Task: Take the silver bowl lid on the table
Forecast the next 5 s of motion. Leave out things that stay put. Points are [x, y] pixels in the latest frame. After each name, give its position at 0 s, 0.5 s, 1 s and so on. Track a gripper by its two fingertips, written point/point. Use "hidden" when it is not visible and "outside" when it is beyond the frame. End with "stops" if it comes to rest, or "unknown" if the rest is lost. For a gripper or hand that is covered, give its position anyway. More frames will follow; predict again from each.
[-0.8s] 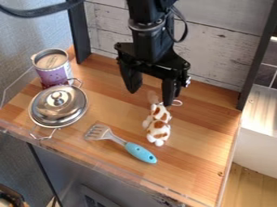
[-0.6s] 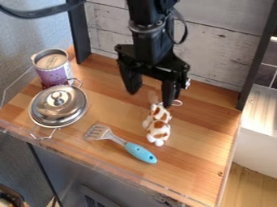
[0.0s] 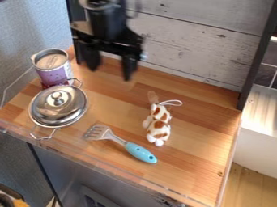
silver metal lid: [58, 104] [58, 104] [58, 104] [58, 104] [58, 104] [60, 96] [76, 76] [111, 57] [133, 79] [137, 90] [136, 93]
black robot gripper: [93, 70]/[127, 80] [55, 72]/[88, 76] [38, 87]/[70, 89] [39, 103]/[68, 105] [47, 104]/[64, 105] [51, 95]/[63, 96] [66, 76]/[79, 77] [102, 59]/[114, 59] [126, 81]/[137, 81] [130, 91]/[141, 92] [127, 92]/[144, 93]

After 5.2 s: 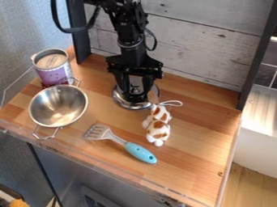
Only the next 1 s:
black robot gripper: [125, 92]/[146, 94] [123, 86]/[151, 89] [117, 57]/[149, 59]

